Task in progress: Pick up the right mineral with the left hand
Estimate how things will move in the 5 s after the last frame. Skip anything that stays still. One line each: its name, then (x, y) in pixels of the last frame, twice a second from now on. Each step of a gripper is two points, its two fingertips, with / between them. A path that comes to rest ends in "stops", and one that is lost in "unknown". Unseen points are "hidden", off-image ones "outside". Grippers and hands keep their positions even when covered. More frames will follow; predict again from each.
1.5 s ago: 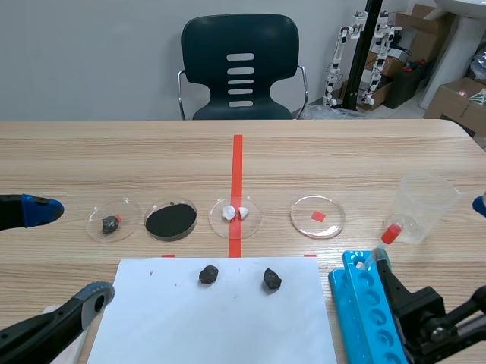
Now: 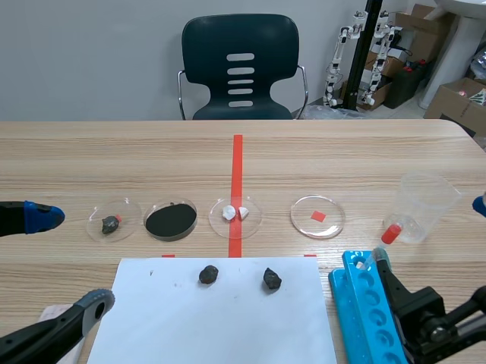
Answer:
robot's left gripper: (55, 219)/(99, 287) (76, 224)/(119, 288) (143, 204)/(197, 243) (179, 208)/(231, 231) (215, 218)/(271, 241) (216, 239)/(275, 260) (231, 254)/(291, 275) (236, 269)/(294, 290) (245, 265)/(304, 286) (247, 267)/(306, 290) (252, 268)/(294, 285)

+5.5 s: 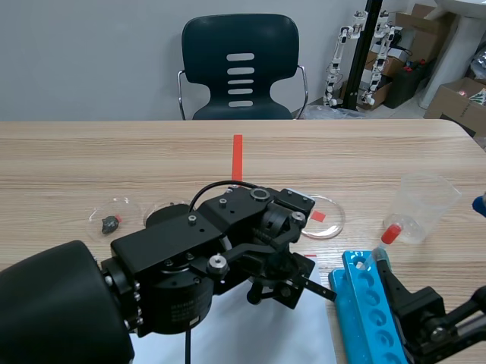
angular black mineral: hidden hidden hidden hidden hidden (146, 212) (119, 235) stops
robot's left gripper: (263, 272)/(280, 279) (265, 272)/(278, 278) (267, 269)/(277, 273) (238, 225)/(248, 229) (207, 190)/(217, 194) (141, 205)/(151, 211) (112, 229)/(122, 237) stops

